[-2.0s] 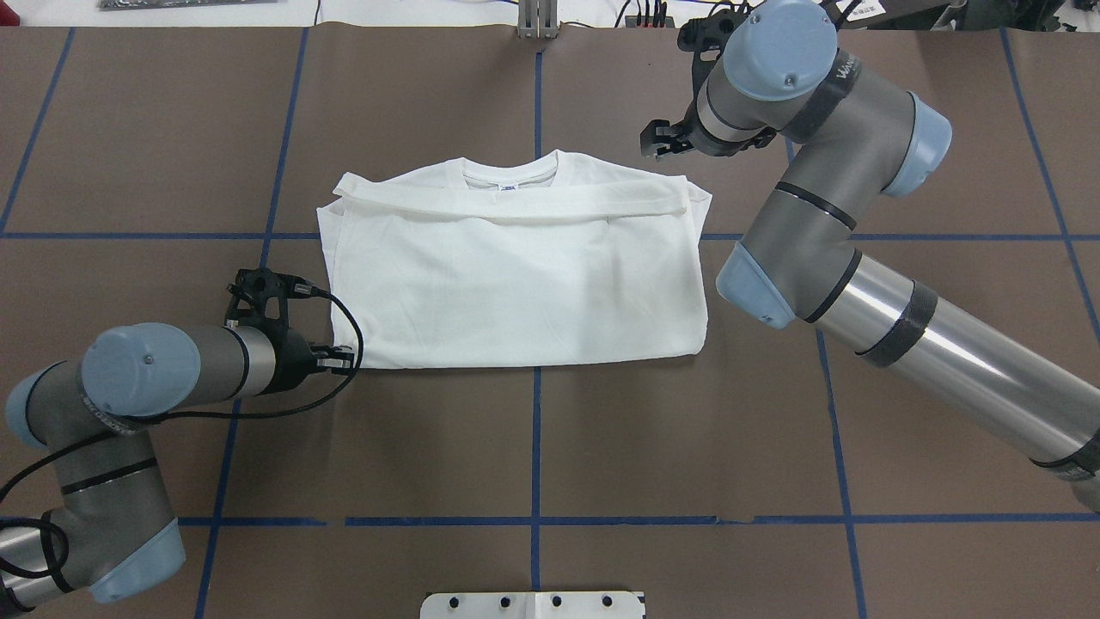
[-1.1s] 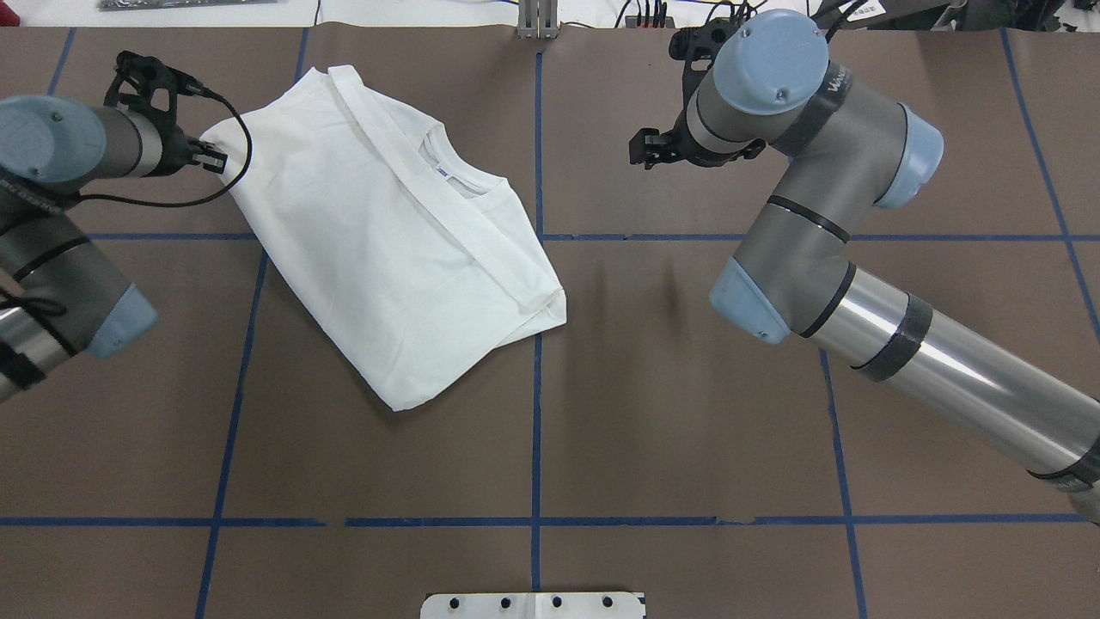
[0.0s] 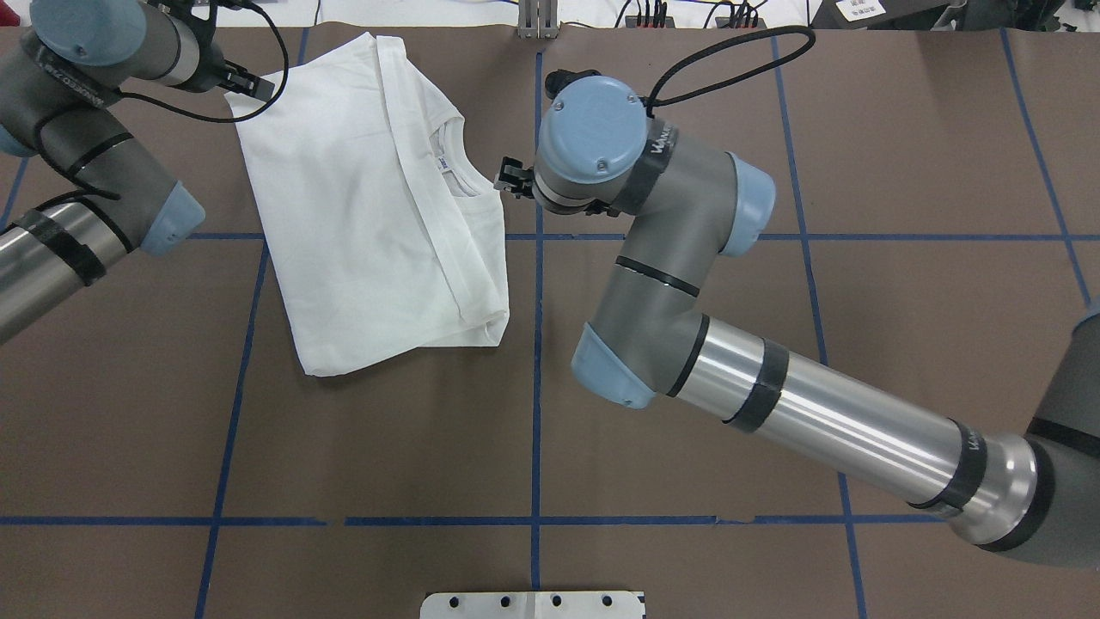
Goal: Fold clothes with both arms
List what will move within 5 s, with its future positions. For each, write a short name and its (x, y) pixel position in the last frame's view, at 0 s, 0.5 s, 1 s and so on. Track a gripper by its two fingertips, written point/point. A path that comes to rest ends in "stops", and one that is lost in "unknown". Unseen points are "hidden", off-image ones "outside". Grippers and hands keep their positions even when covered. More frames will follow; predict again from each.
white T-shirt: (373, 213) (373, 213) (373, 213) (373, 213) (373, 213) (373, 213) (373, 213) (410, 224) (459, 238) (502, 273) (506, 303)
robot's left gripper: (215, 68)/(264, 90) (195, 73)/(254, 99) (189, 78)/(249, 104) (188, 79)/(248, 105) (187, 80)/(247, 106) (185, 82)/(245, 108) (185, 82)/(244, 108) (185, 83)/(244, 108) (176, 89)/(235, 115) stops
robot's right gripper: (518, 193)/(583, 209) (468, 247)/(523, 275) (469, 268)/(514, 290) (476, 287)/(517, 305) (479, 292)/(518, 308) (482, 294)/(514, 306) (489, 299)/(500, 303) (499, 284)/(503, 285) (590, 273)/(594, 273) (649, 337)/(653, 338) (616, 424)/(620, 425)

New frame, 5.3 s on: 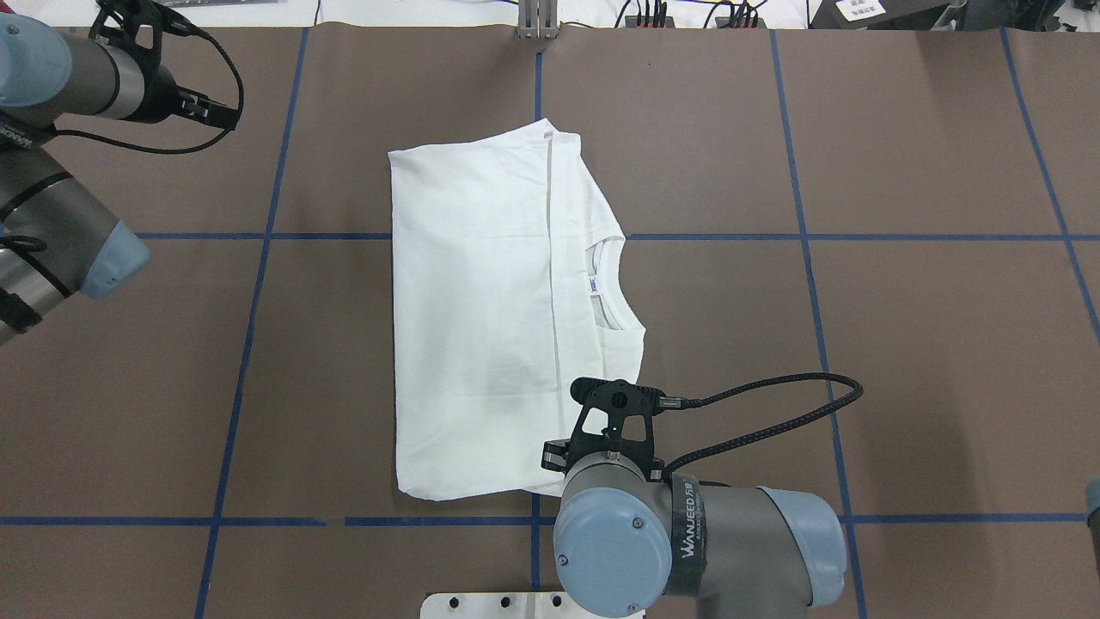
robot's left gripper: (174, 91)/(234, 116) (175, 91)/(235, 116) (175, 91)/(235, 116) (176, 91)/(236, 116) (173, 94)/(233, 119) (166, 99)/(226, 123) (167, 100)/(227, 124) (169, 102)/(230, 125) (178, 103)/(238, 124) (243, 160)/(301, 173) (349, 303)/(408, 305)
robot's right gripper: (599, 443)/(603, 444) (585, 409)/(627, 413) (549, 316)/(620, 320) (521, 243)/(584, 249) (535, 252)/(594, 254) (553, 267)/(610, 263) (596, 272)/(651, 256) (695, 260)/(751, 232) (679, 254)/(745, 232) (681, 266)/(753, 259) (699, 283)/(767, 286)

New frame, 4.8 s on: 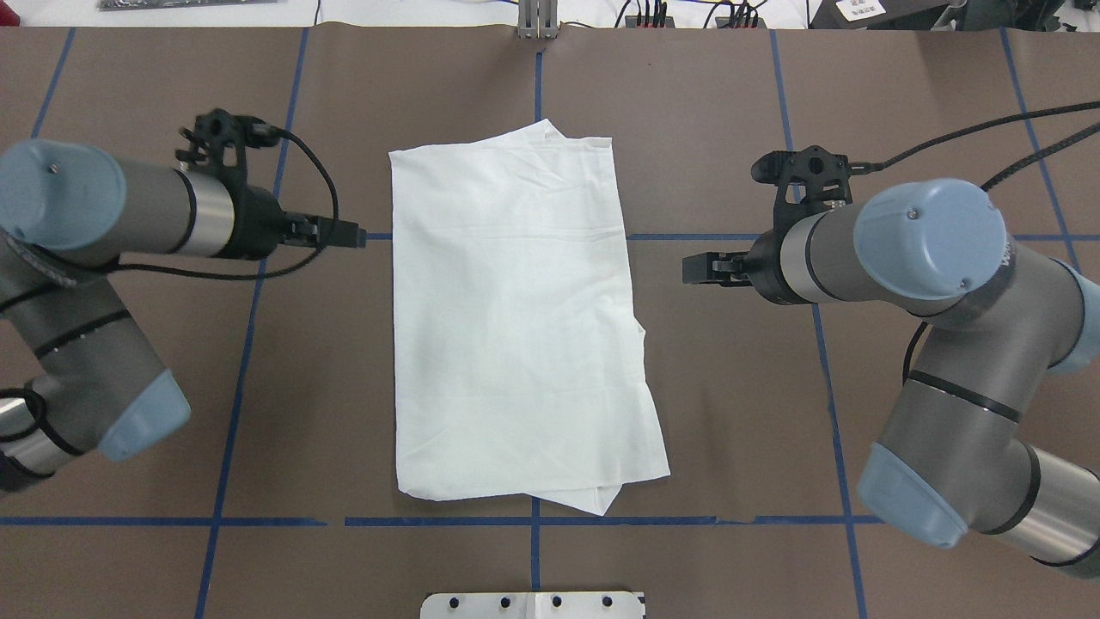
robot's left gripper: (303, 229)/(360, 236) (377, 376)/(438, 375) (383, 449)/(447, 444) (392, 471)/(439, 469) (420, 473)/(421, 473) (423, 472)/(425, 472) (424, 467)/(426, 467) (423, 456)/(425, 456) (418, 449)/(420, 449) stops
robot's right gripper: (692, 274)/(762, 275) (700, 287)/(767, 291) (697, 290)/(764, 293) (693, 289)/(760, 293) (690, 293)/(757, 296) (658, 317)/(716, 339) (608, 388)/(662, 419) (585, 440)/(632, 473) (573, 463)/(617, 498) (578, 470)/(618, 505) (579, 473)/(618, 508)

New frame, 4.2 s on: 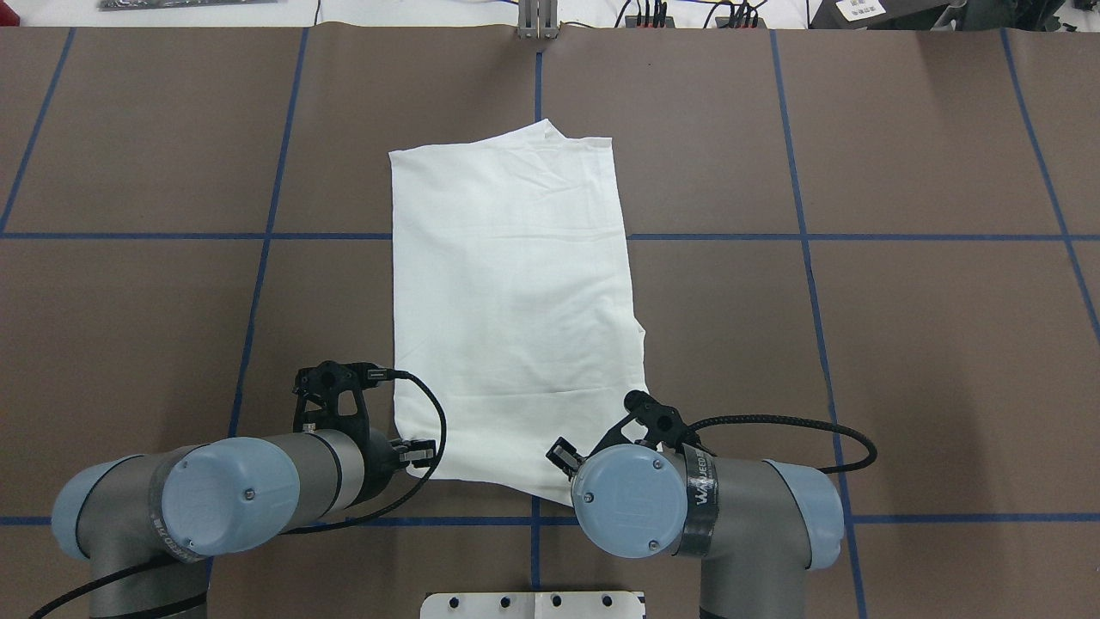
white T-shirt: (517, 318) (517, 318) (517, 318) (517, 318) (517, 318) (519, 321) (517, 329) (509, 367) (503, 319) (492, 296) (489, 285)
robot's left gripper: (415, 447)/(417, 447) (413, 445)/(414, 445) (413, 446)/(415, 446) (413, 447)/(415, 447) (413, 447)/(415, 447) (414, 447)/(416, 447) (410, 464)/(412, 464) (401, 490)/(403, 490) (381, 340)/(383, 340) (370, 239)/(372, 239) (381, 203)/(383, 203)
robot's right gripper: (575, 468)/(617, 503) (579, 470)/(619, 505) (581, 476)/(617, 509) (579, 479)/(611, 508) (570, 480)/(595, 503) (591, 480)/(593, 482) (613, 473)/(616, 475) (618, 476)/(621, 478) (596, 349)/(599, 351) (554, 239)/(556, 240) (538, 206)/(540, 208)

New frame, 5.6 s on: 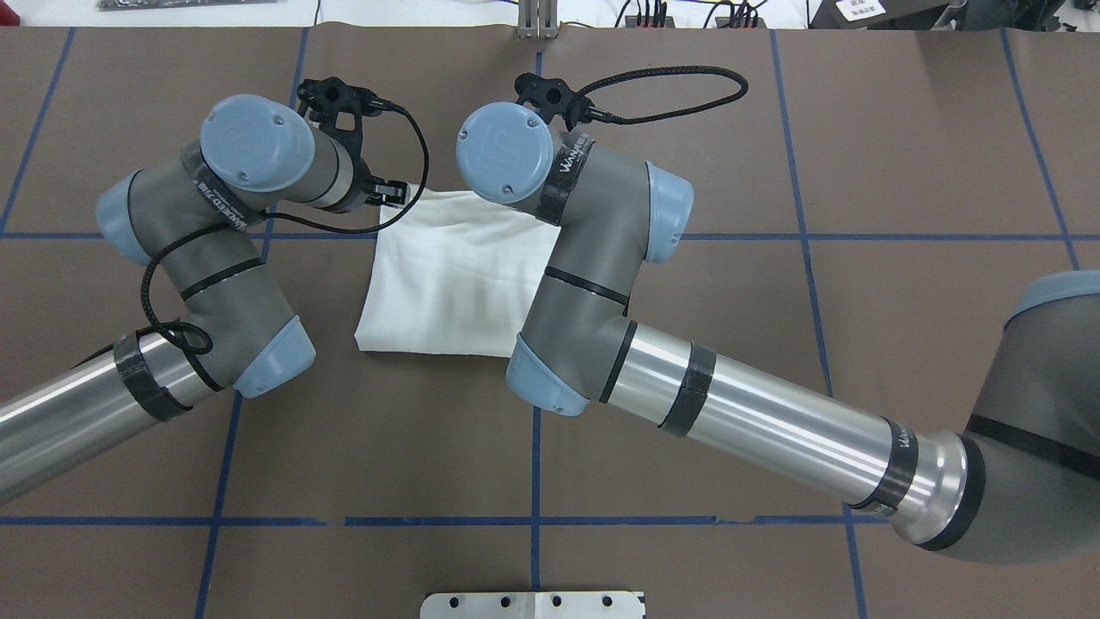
robot's left gripper: (356, 193)/(395, 200) (358, 232)/(418, 245) (364, 231)/(423, 240) (360, 191)/(418, 197) (305, 116)/(365, 126) (131, 49)/(194, 82) outside outside outside outside outside
robot's right gripper: (525, 186)/(544, 194) (511, 178)/(572, 200) (523, 183)/(585, 203) (529, 183)/(591, 202) (542, 173)/(605, 189) (687, 124)/(753, 124) (974, 98)/(1043, 78) outside outside outside outside

